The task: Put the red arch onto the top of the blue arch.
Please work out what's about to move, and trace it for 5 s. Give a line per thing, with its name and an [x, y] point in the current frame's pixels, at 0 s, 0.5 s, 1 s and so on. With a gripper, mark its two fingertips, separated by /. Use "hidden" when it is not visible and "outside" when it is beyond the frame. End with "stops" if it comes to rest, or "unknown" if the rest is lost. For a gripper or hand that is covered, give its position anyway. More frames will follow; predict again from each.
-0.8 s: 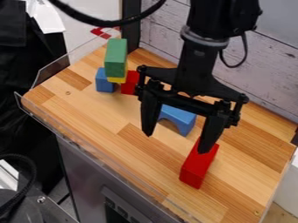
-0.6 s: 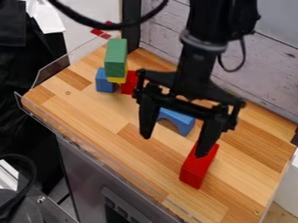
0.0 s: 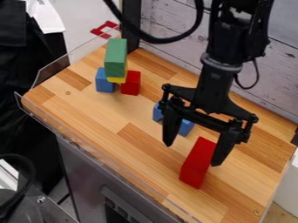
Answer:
long red block: [199, 162] [199, 162] [199, 162] [200, 163] [201, 158] [195, 140] [189, 121] [183, 104] [175, 91] [180, 95] [183, 95]
black robot gripper: [169, 145]/[215, 165] [171, 154]/[216, 170] [174, 165]/[217, 179] [177, 177]/[216, 192] [182, 174]/[211, 182] [183, 160]/[211, 160] [184, 146]/[212, 138] [184, 131]/[210, 117] [179, 117]/[200, 101] [188, 118]/[206, 103] [193, 117]/[210, 102]

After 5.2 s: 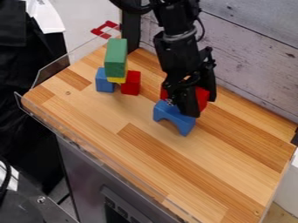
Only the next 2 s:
long red block: [185, 95] [178, 96] [179, 99] [179, 101] [179, 102]
black robot gripper: [195, 116]/[212, 101] [187, 118]/[204, 103] [189, 120]/[205, 105] [183, 119]/[204, 100] [179, 119]/[204, 97]

